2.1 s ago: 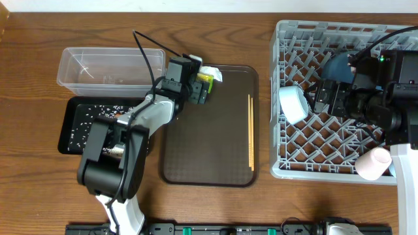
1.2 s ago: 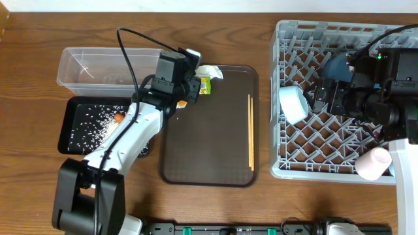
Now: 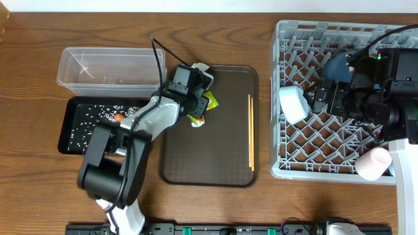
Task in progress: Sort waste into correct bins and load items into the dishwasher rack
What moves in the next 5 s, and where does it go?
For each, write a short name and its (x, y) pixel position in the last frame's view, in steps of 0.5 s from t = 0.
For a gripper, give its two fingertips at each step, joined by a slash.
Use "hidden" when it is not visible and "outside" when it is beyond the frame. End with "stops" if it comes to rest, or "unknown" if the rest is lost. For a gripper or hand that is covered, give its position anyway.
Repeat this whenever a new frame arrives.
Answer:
yellow-green foil wrapper: (202, 108) (183, 77) (143, 66) (138, 71) (137, 73) (137, 73) (137, 73) (135, 75) stops
crumpled white napkin: (197, 79) (195, 80) (195, 80) (195, 80) hidden hidden hidden (132, 74) stops
robot's left gripper: (200, 101)/(200, 101) (171, 63)/(172, 64) (120, 57)/(138, 56) (163, 57)/(183, 62) (188, 75)/(206, 84) (198, 85)/(198, 86) (155, 60)/(157, 60) (133, 65)/(152, 67) (128, 115)/(151, 114) (128, 131)/(162, 128) (129, 132)/(162, 128)
robot's right gripper: (306, 93)/(339, 100) (306, 93)/(339, 100) (306, 94)/(339, 101) (305, 94)/(339, 101) (305, 94)/(339, 102) (305, 95)/(339, 102) (305, 95)/(339, 102) (306, 95)/(338, 102) (265, 101)/(293, 100) (237, 121)/(256, 121) (232, 131)/(249, 132)

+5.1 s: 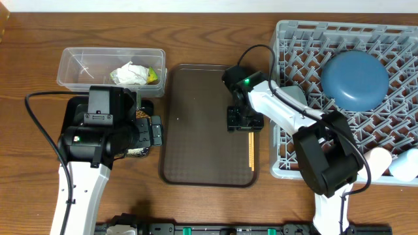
wooden chopstick: (250, 131) (250, 131) (250, 131) (244, 132) (246, 129) (286, 114) (326, 100) (312, 111) hidden (312, 111) (312, 111)
wooden chopstick: (252, 134) (253, 134) (253, 134) (253, 136) (253, 136) (253, 136) (253, 136) (253, 136) (253, 136) (253, 136) (256, 122)
robot's right gripper: (232, 131)/(247, 131) (231, 133)/(247, 133) (232, 131)/(249, 130) (232, 137)/(247, 137) (239, 137)/(239, 137) (287, 93)/(287, 93) (335, 92)/(335, 92) (306, 87)/(321, 88) (236, 113)/(250, 112) (238, 135)/(251, 134) (242, 140)/(250, 140)

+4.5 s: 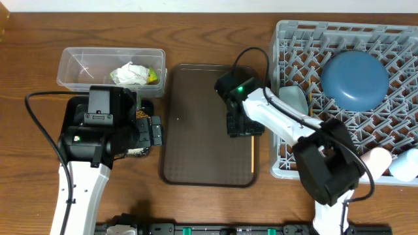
wooden chopstick: (253, 136) (256, 122) (258, 109) (266, 98) (293, 96) (321, 94) stops
robot's right gripper: (238, 135)/(251, 134) (242, 140)/(250, 140) (242, 137)/(242, 137) (293, 84)/(293, 84) (331, 86)/(331, 86) (312, 84)/(331, 87) (287, 105)/(325, 99) (323, 144)/(371, 133) (337, 166)/(390, 154) (308, 144)/(350, 135) (290, 142)/(325, 132)

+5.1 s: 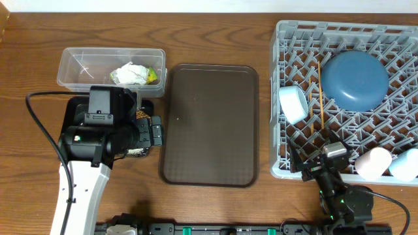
robot's left gripper: (129, 132)/(162, 129) (129, 132)/(162, 129) (129, 132)/(162, 129) (122, 135)/(157, 133) (121, 116)/(156, 119) (125, 127)/(159, 131) (128, 130)/(161, 134) stops

